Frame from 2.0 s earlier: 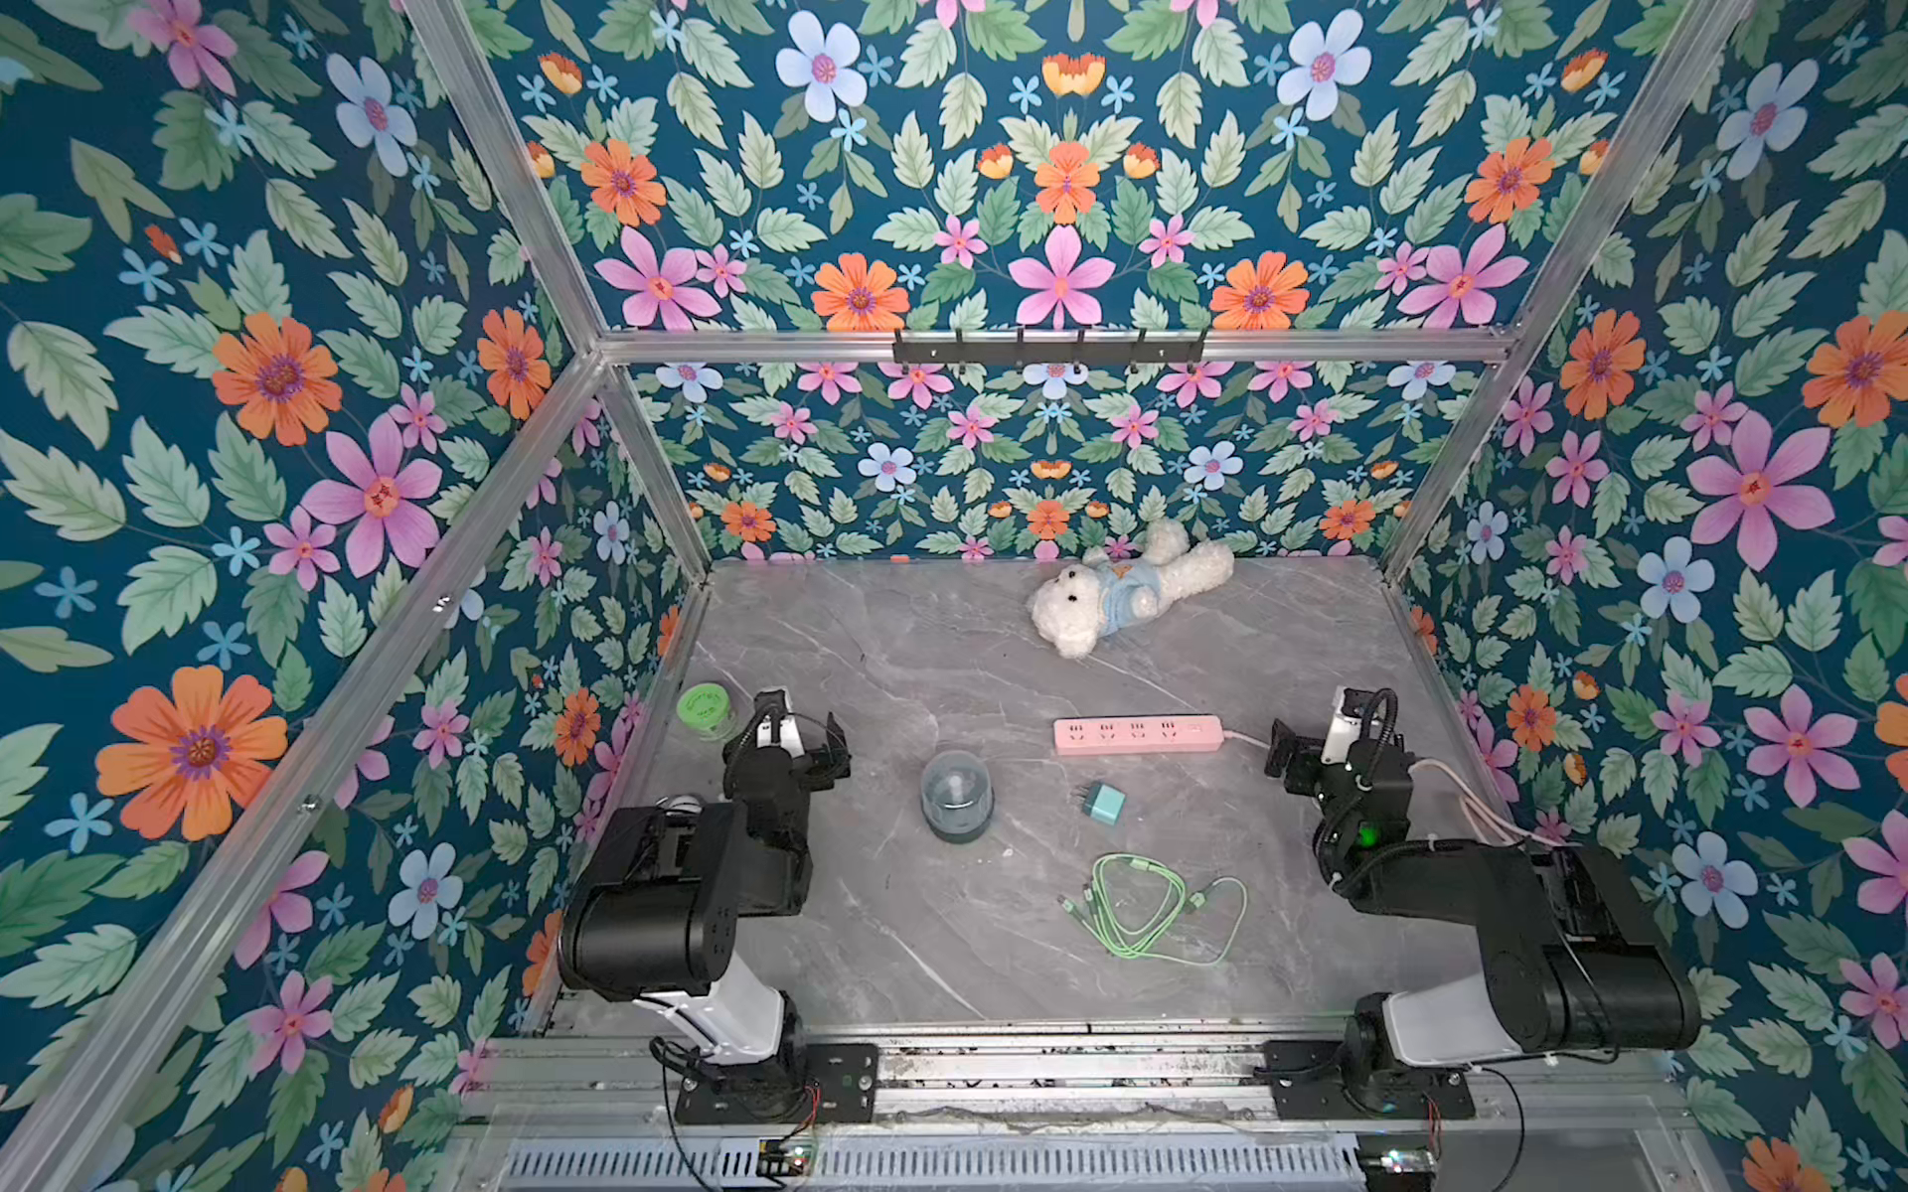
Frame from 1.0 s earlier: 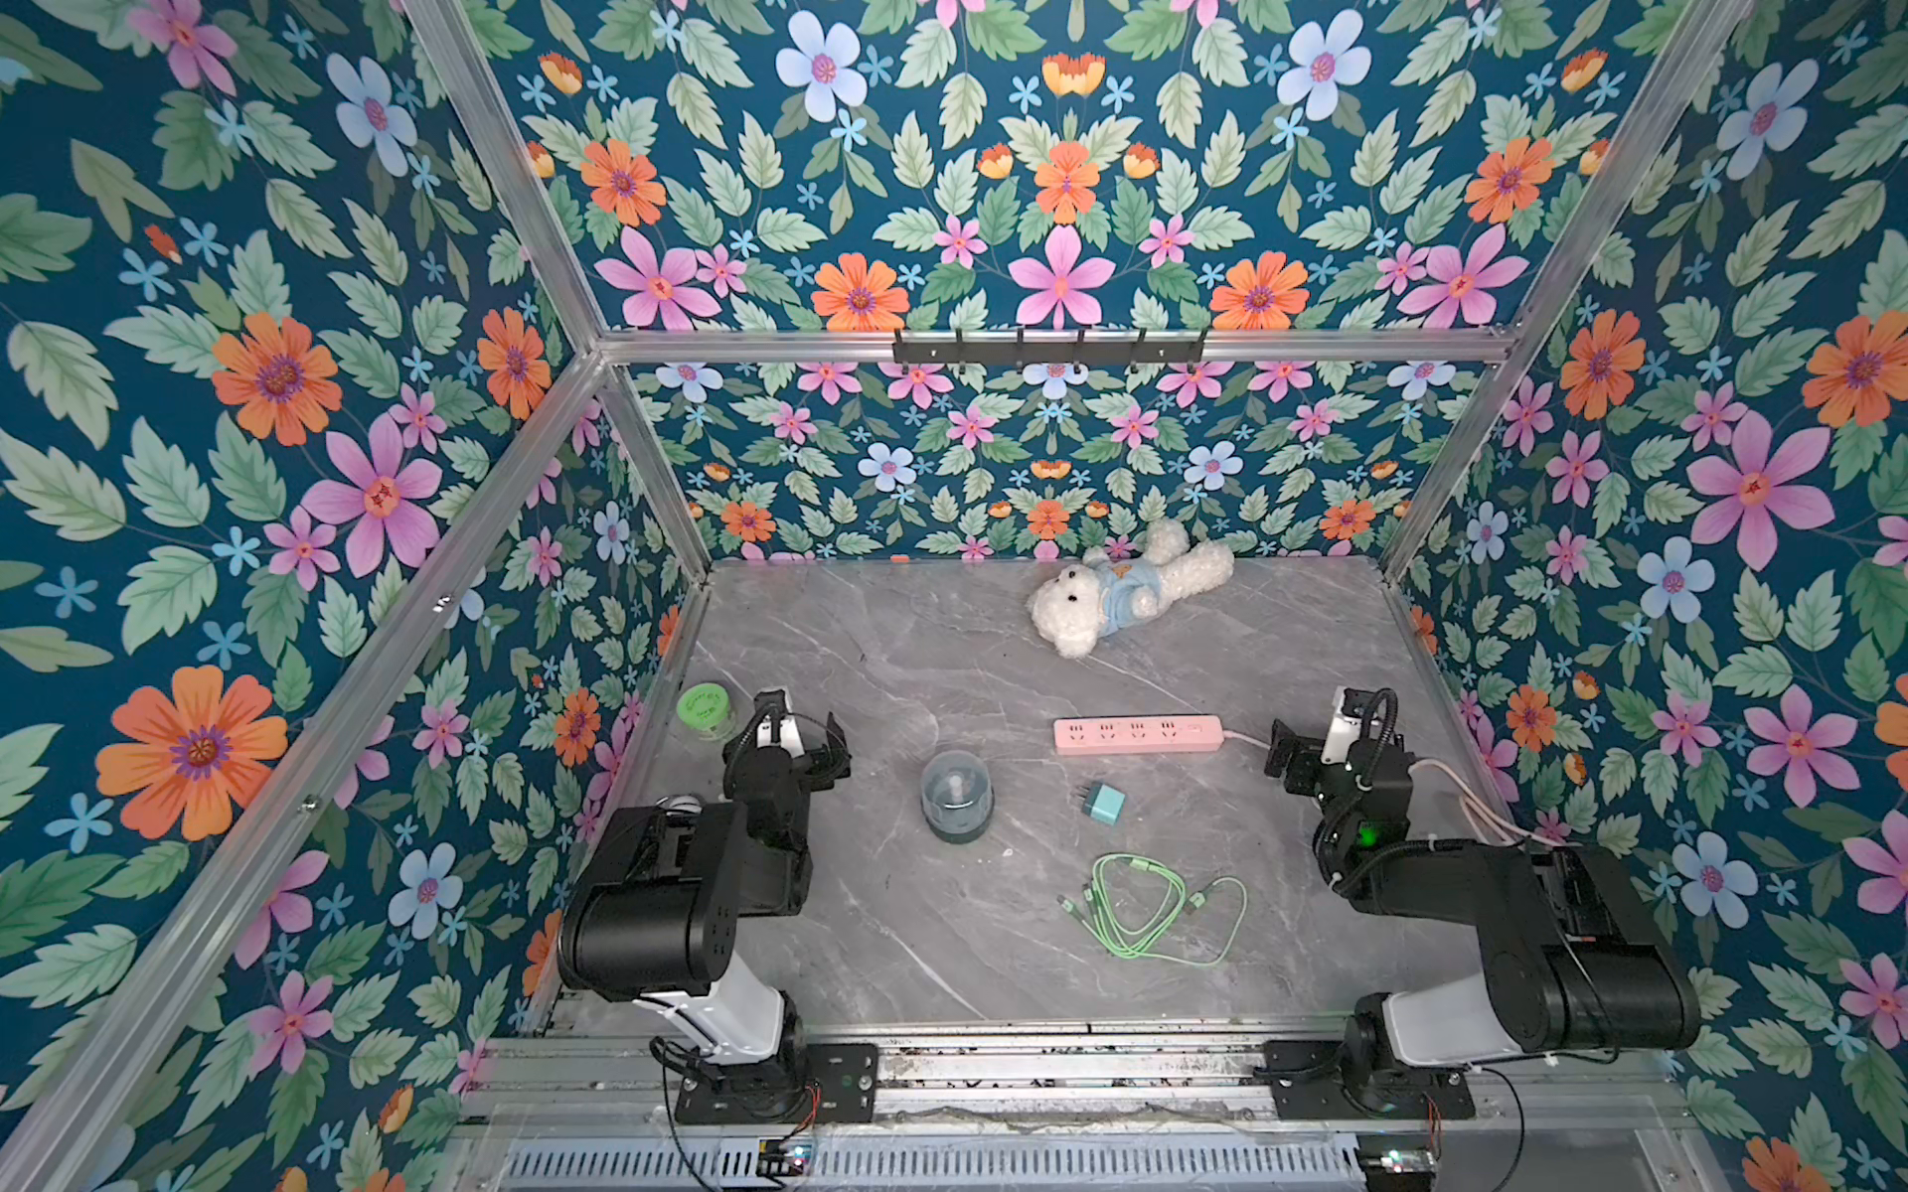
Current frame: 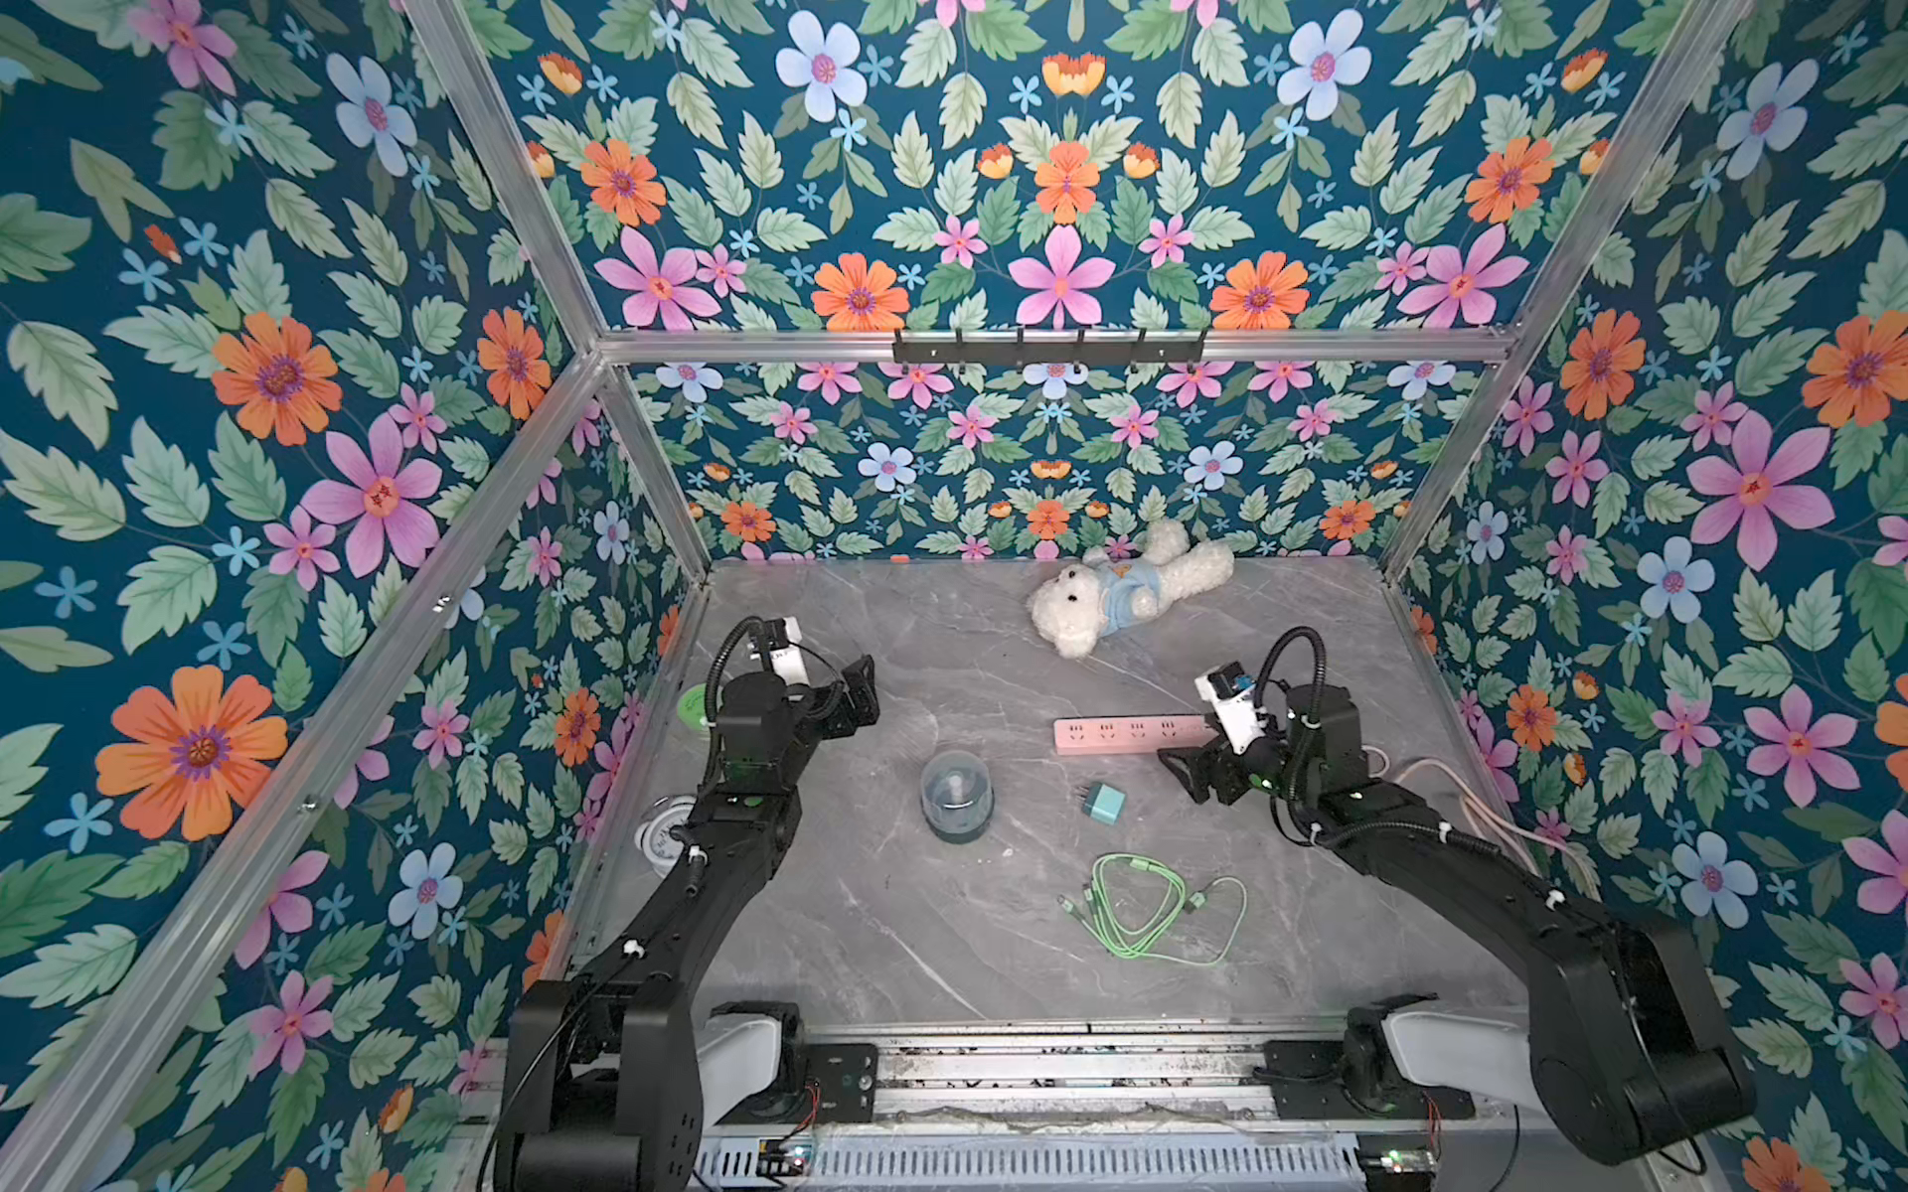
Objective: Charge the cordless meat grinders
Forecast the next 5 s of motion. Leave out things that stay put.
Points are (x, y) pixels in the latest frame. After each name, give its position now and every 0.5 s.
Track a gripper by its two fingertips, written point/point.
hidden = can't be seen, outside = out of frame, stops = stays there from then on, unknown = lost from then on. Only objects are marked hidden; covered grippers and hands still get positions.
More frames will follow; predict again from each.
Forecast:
teal USB charger: (1100, 802) (1100, 802) (1097, 802) (1100, 774) (1092, 730) (1083, 708) (1072, 703) (1063, 690) (1049, 677) stops
robot's left gripper: (800, 673)/(868, 661) (847, 682)/(914, 674) (849, 685)/(915, 676) (853, 679)/(919, 670) (998, 700)/(1037, 690) (1061, 709)/(1090, 700) (1075, 708)/(1085, 704) (1059, 688)/(1063, 680) (1046, 672)/(1044, 660) stops
robot's right gripper: (1161, 751)/(1206, 720) (1096, 795)/(1123, 746) (1098, 828)/(1114, 789) (1102, 802)/(1110, 780) (1086, 753)/(1096, 725) (1071, 730)/(1083, 701) (1069, 738)/(1087, 700) (1104, 723)/(1127, 698) (1127, 714)/(1157, 710) (1091, 653)/(1104, 667) (1059, 655)/(1066, 669)

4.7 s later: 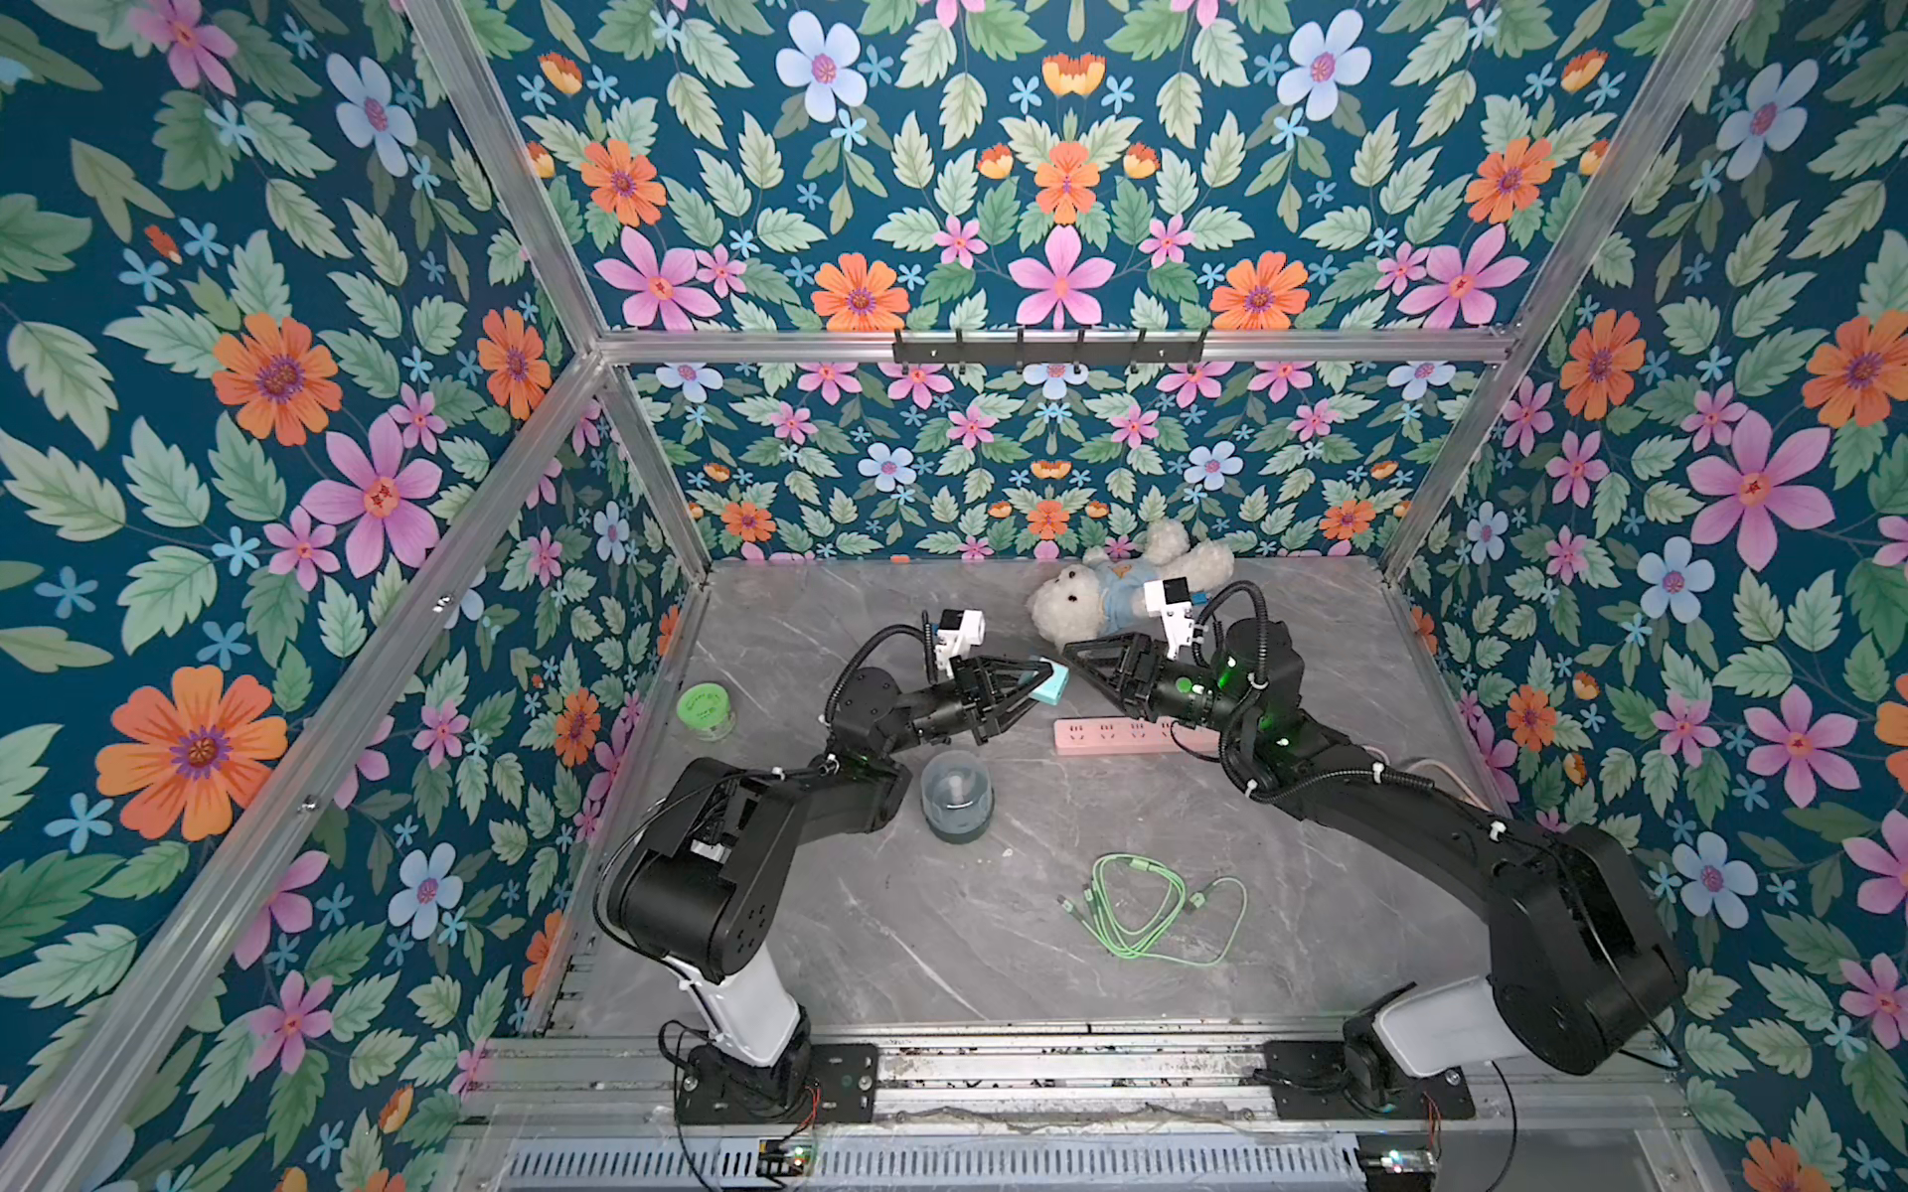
teal USB charger: (1049, 682) (1048, 681) (1047, 679) (1056, 680) (1075, 700) (1076, 712) (1074, 713) (1076, 714) (1076, 715) (1068, 758) (1073, 793)
robot's left gripper: (1051, 679)/(1050, 668) (1051, 674)/(1050, 664) (1056, 673)/(1052, 661) (1037, 666)/(1041, 642) (1000, 696)/(1050, 731) (1035, 725)/(1059, 774) (1052, 696)/(1076, 739) (1064, 703)/(1080, 734) (1066, 707)/(1073, 721) (1045, 738)/(1051, 757) (1075, 798)/(1077, 820)
robot's right gripper: (1068, 647)/(1077, 663) (1060, 660)/(1065, 670) (1057, 657)/(1059, 664) (1071, 662)/(1075, 670) (1087, 686)/(1096, 694) (1086, 695)/(1094, 704) (1086, 696)/(1093, 705) (1084, 699)/(1092, 708) (1078, 692)/(1095, 714) (1150, 708)/(1178, 727) (1167, 785)/(1204, 799)

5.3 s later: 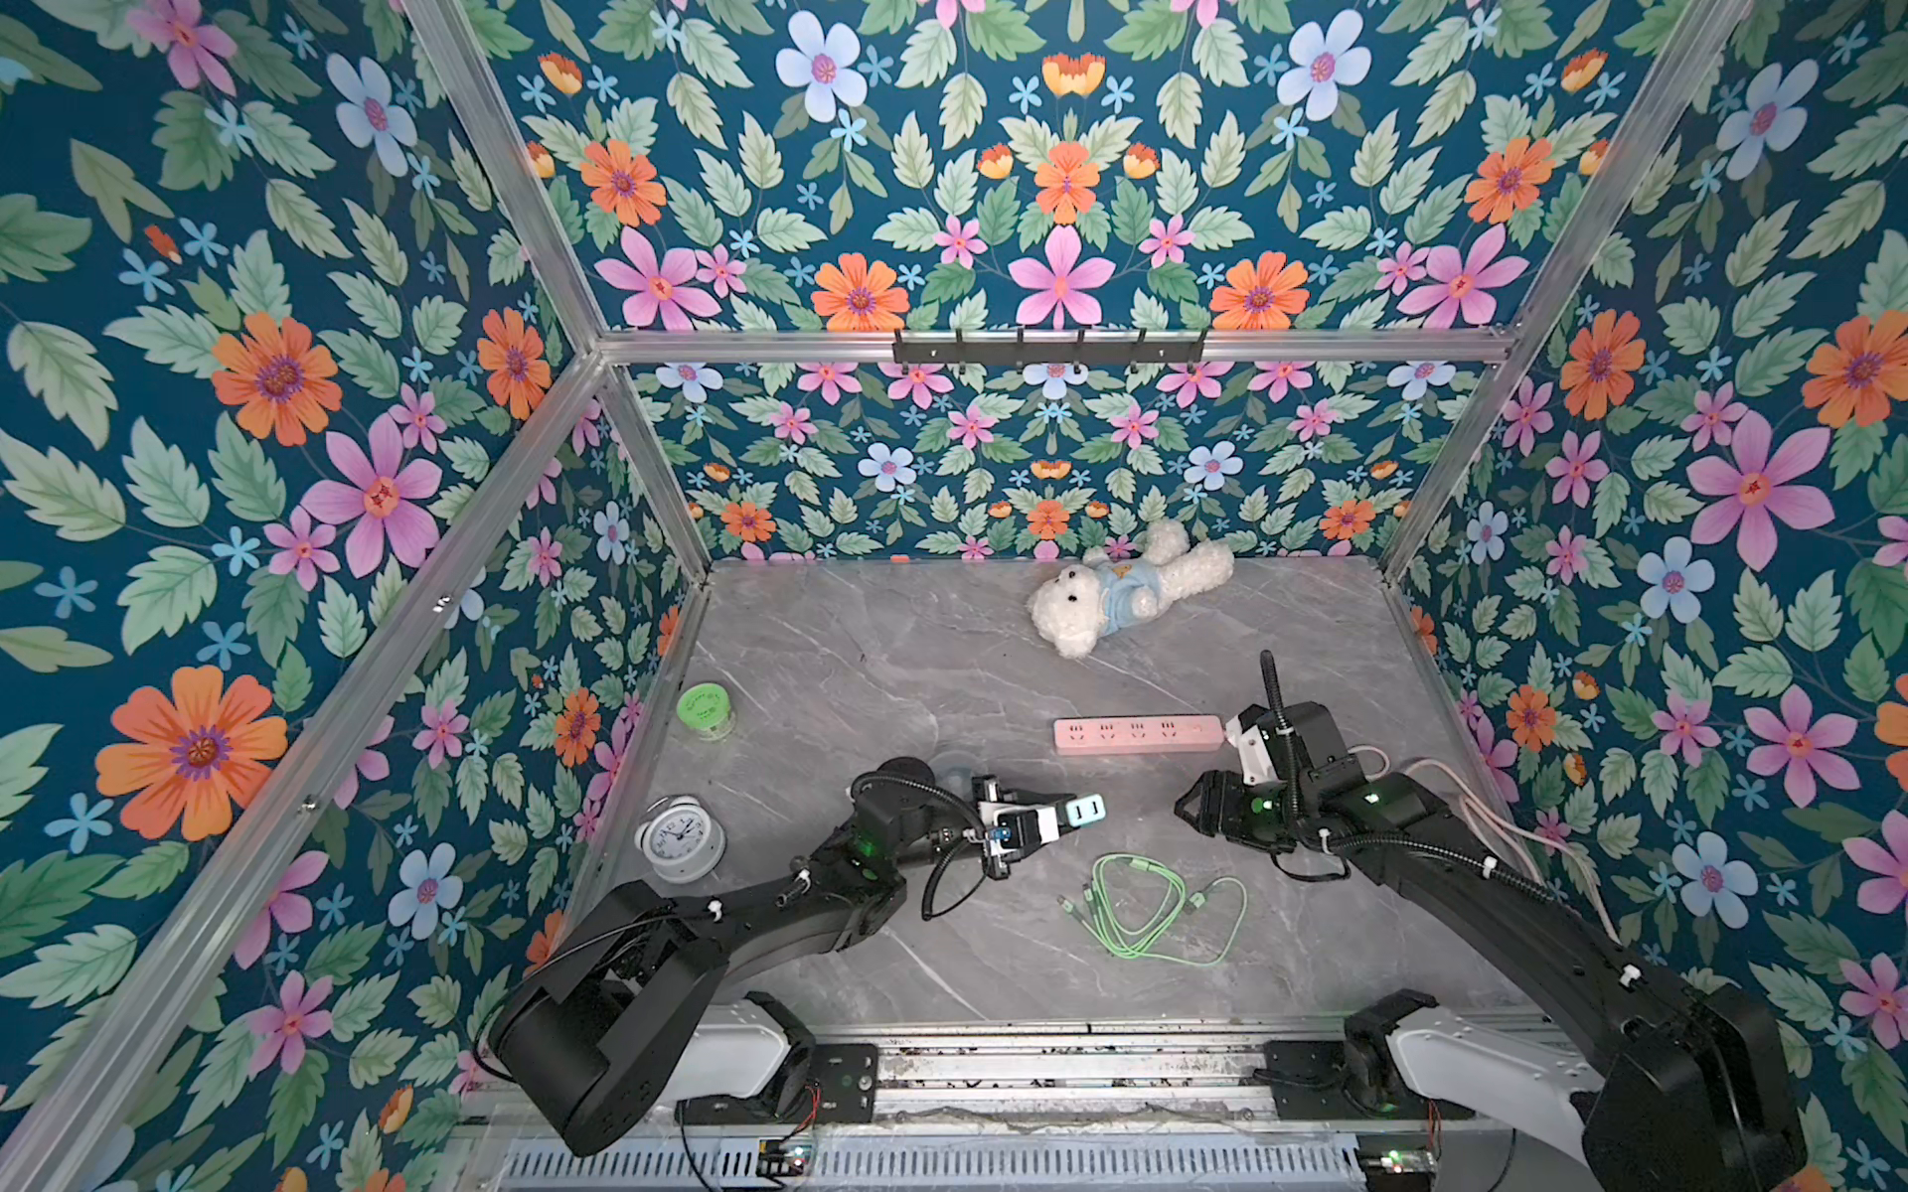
teal USB charger: (1082, 811) (1079, 814) (1076, 816) (1077, 813) (1078, 811) (1076, 815) (1076, 817) (1076, 817) (1083, 812) (1095, 789) (1097, 763)
green charging cable: (1148, 909) (1148, 909) (1146, 908) (1138, 904) (1133, 897) (1126, 896) (1109, 893) (1099, 889) (1097, 888) (1102, 871) (1100, 866)
robot's left gripper: (1074, 801)/(1077, 823) (1071, 804)/(1075, 827) (1070, 806)/(1074, 829) (1070, 805)/(1074, 827) (1072, 802)/(1076, 825) (1068, 806)/(1072, 828) (1068, 807)/(1072, 829) (1068, 809)/(1071, 831) (1072, 803)/(1076, 825) (1085, 787)/(1090, 809) (1091, 750)/(1101, 768)
robot's right gripper: (1176, 809)/(1213, 821) (1196, 869)/(1234, 883) (1191, 878)/(1220, 894) (1177, 882)/(1190, 889) (1194, 890)/(1212, 898) (1178, 902)/(1202, 912) (1163, 890)/(1178, 898) (1153, 874)/(1157, 876) (1185, 870)/(1189, 871) (1172, 759)/(1176, 759) (1121, 707)/(1125, 707)

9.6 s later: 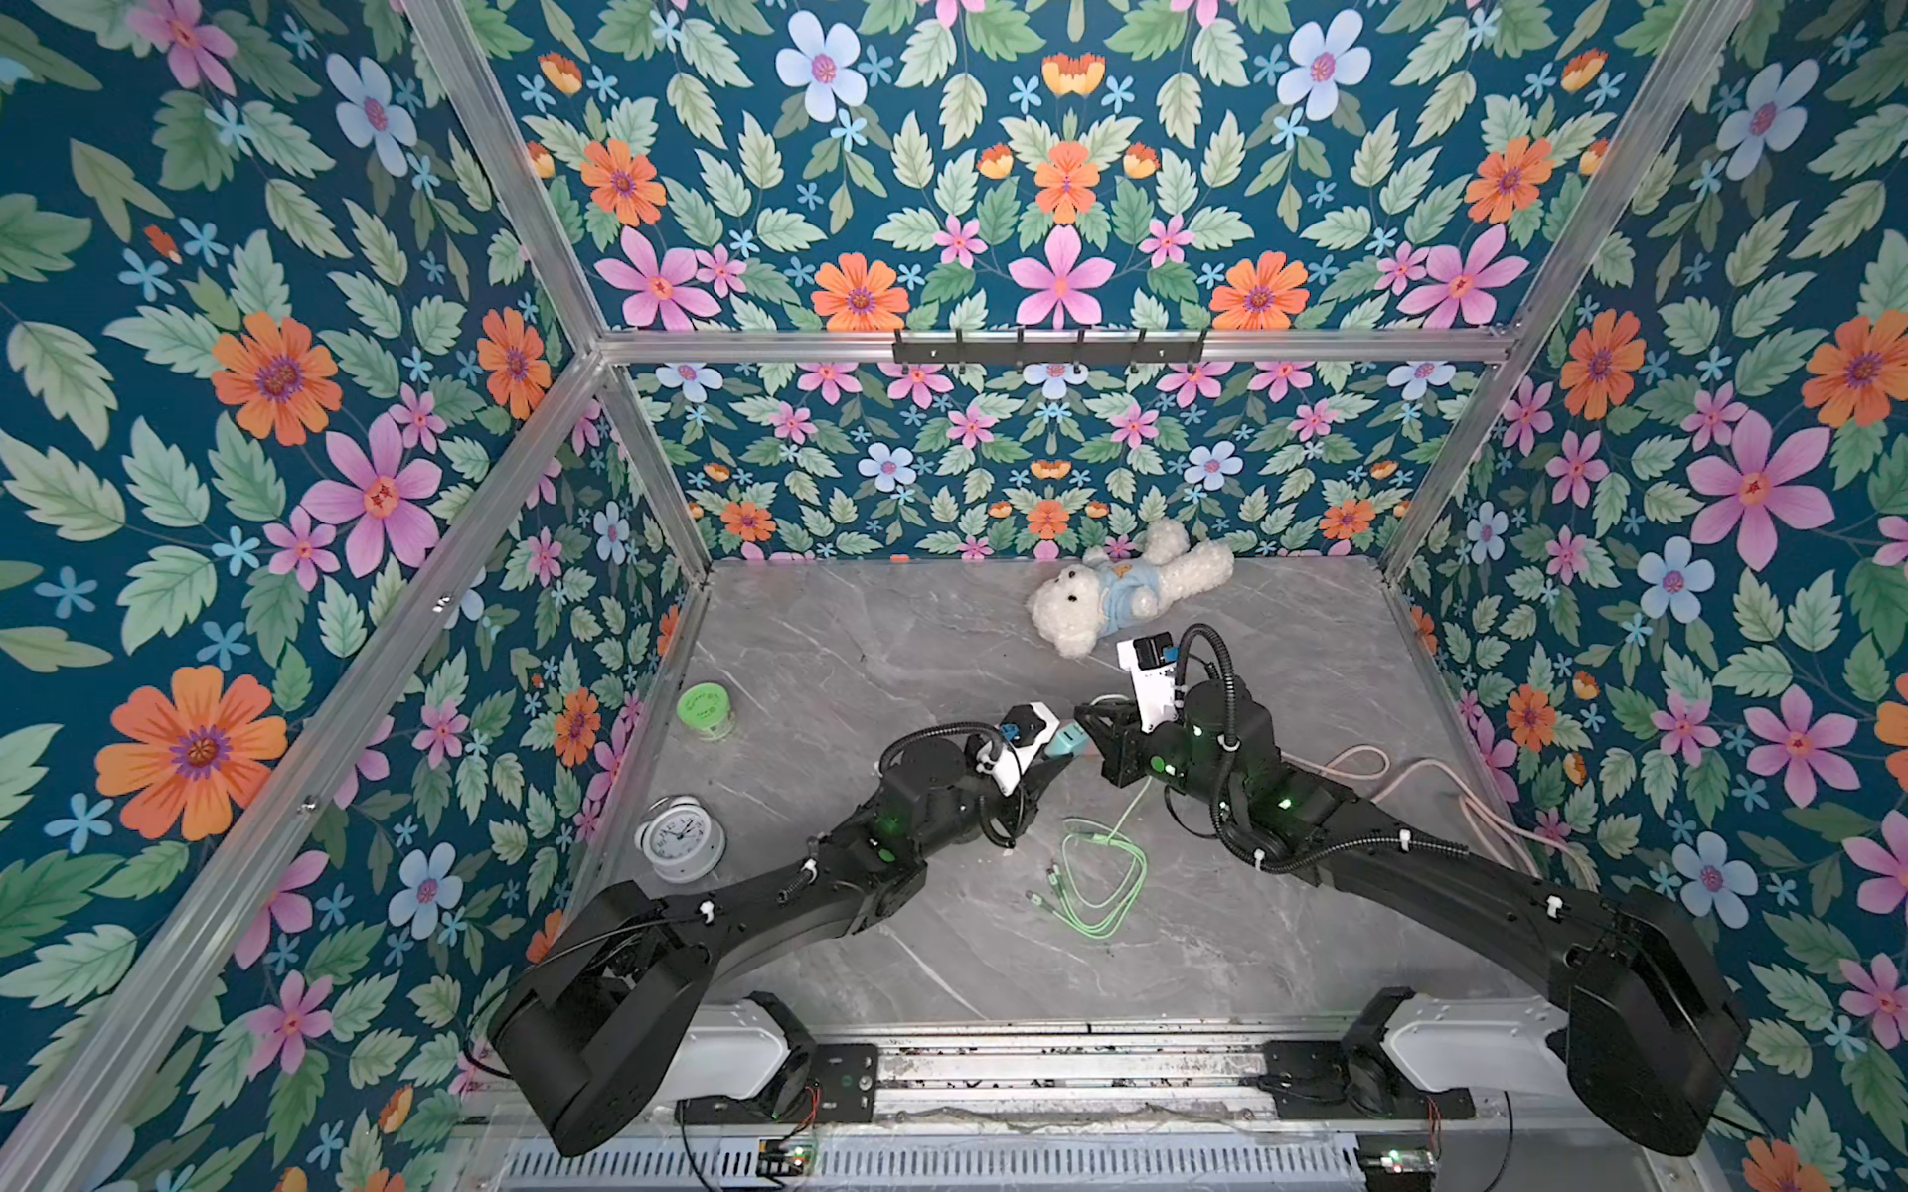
teal USB charger: (1061, 742) (1063, 741) (1064, 740) (1074, 733) (1089, 726) (1092, 720) (1093, 718) (1092, 724) (1107, 720) (1133, 712) hidden
robot's left gripper: (1059, 741)/(1073, 756) (1055, 740)/(1069, 754) (1056, 737)/(1069, 752) (1076, 728)/(1089, 744) (1079, 723)/(1091, 739) (1084, 720)/(1096, 737) (1087, 722)/(1099, 738) (1082, 724)/(1095, 740) (1085, 722)/(1101, 743) (1041, 695)/(1076, 730) (999, 687)/(1036, 713)
robot's right gripper: (1076, 715)/(1079, 713) (1074, 721)/(1078, 719) (1069, 715)/(1072, 713) (1079, 723)/(1099, 715) (1086, 740)/(1117, 728) (1094, 742)/(1126, 730) (1084, 724)/(1119, 714) (1079, 718)/(1099, 713) (1087, 716)/(1110, 710) (1138, 697)/(1165, 694) (1157, 701)/(1183, 701)

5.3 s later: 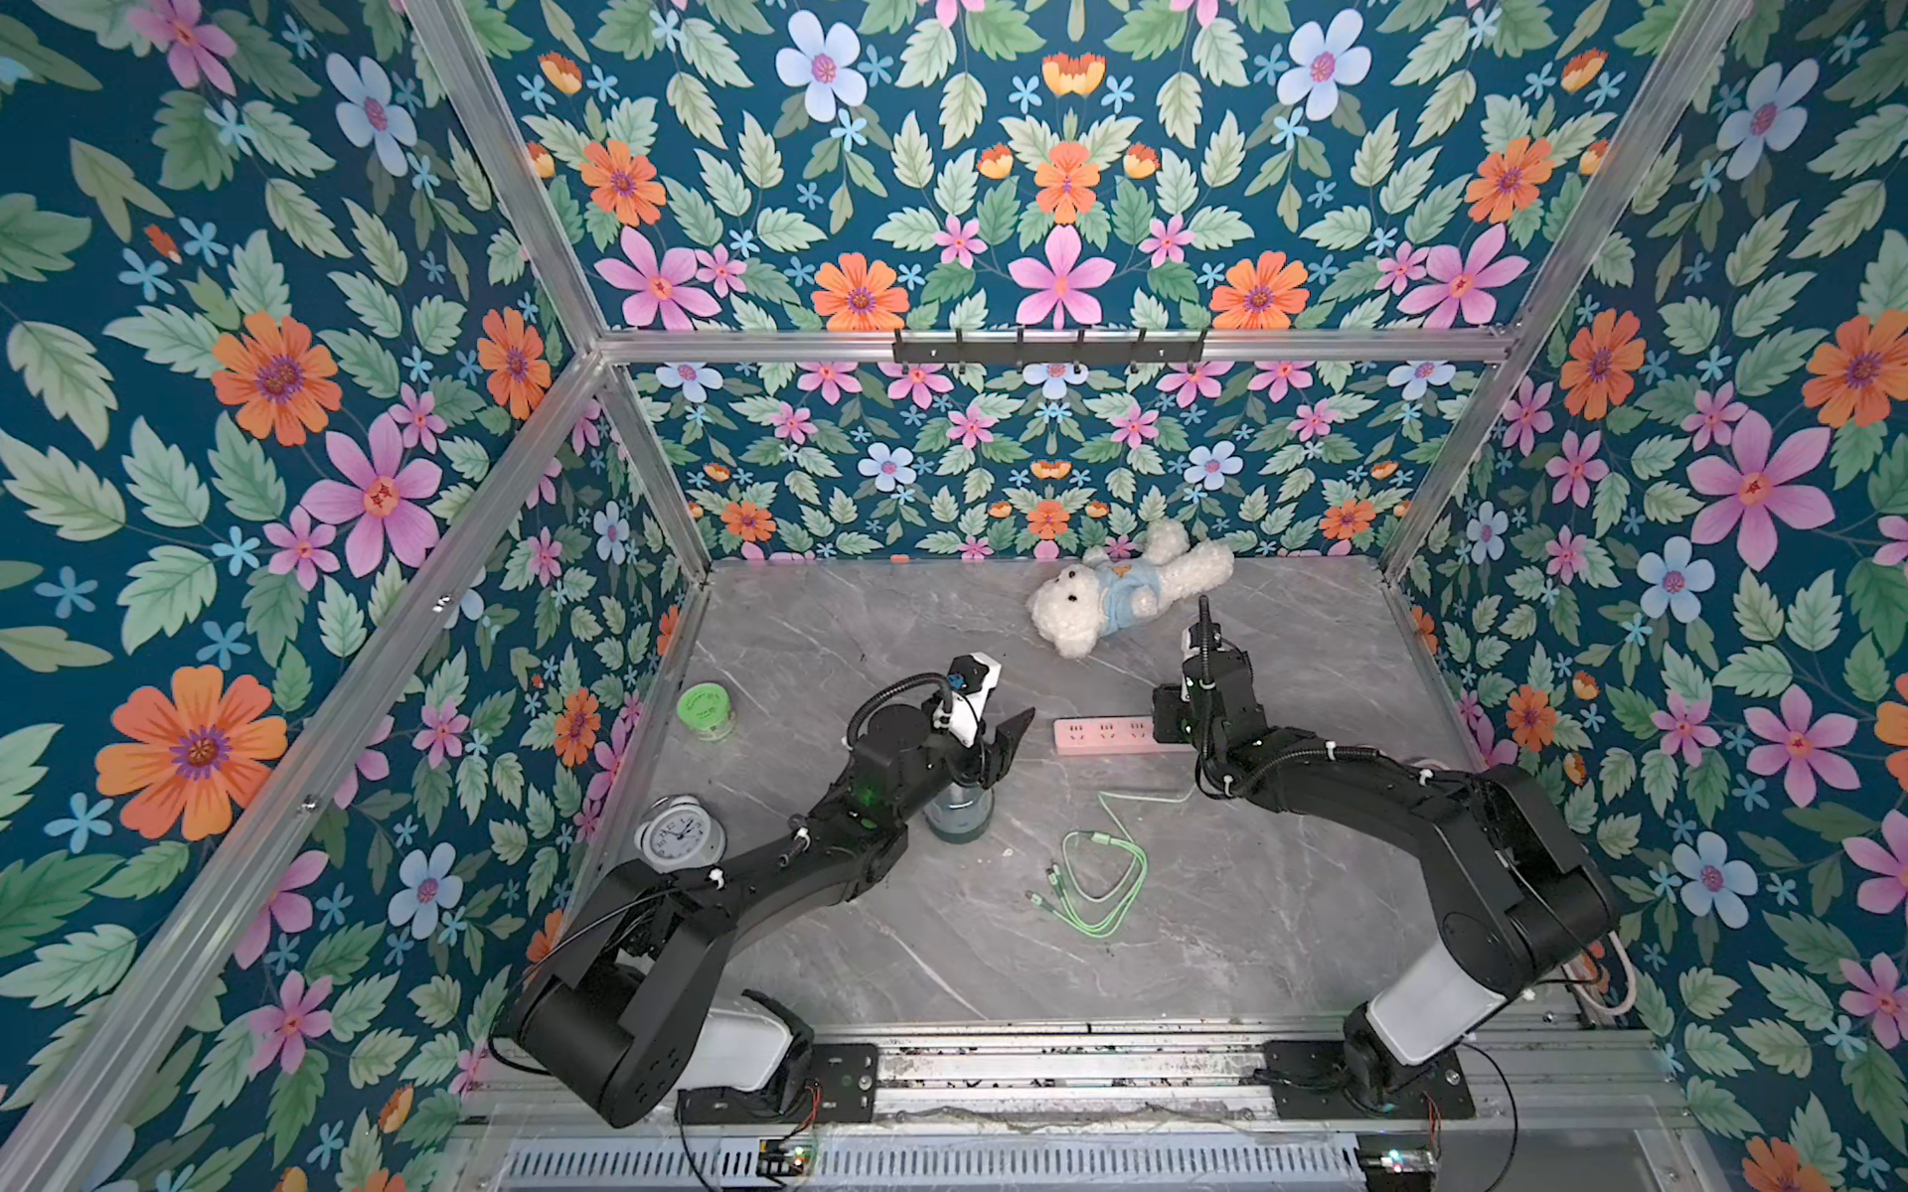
robot's left gripper: (996, 688)/(1033, 713) (1000, 688)/(1035, 711) (1001, 686)/(1036, 709) (1001, 684)/(1036, 708) (1001, 684)/(1036, 707) (996, 681)/(1032, 704) (974, 675)/(1021, 701) (940, 694)/(993, 713) (924, 746)/(979, 762) (939, 766)/(995, 786) (932, 764)/(991, 785)
robot's right gripper: (1159, 694)/(1186, 695) (1161, 695)/(1188, 696) (1164, 696)/(1191, 696) (1158, 706)/(1185, 706) (1160, 721)/(1187, 722) (1159, 719)/(1186, 720) (1140, 726)/(1186, 725) (1122, 724)/(1163, 714) (1072, 828)/(1097, 797) (1051, 914)/(1072, 879) (1044, 912)/(1066, 877)

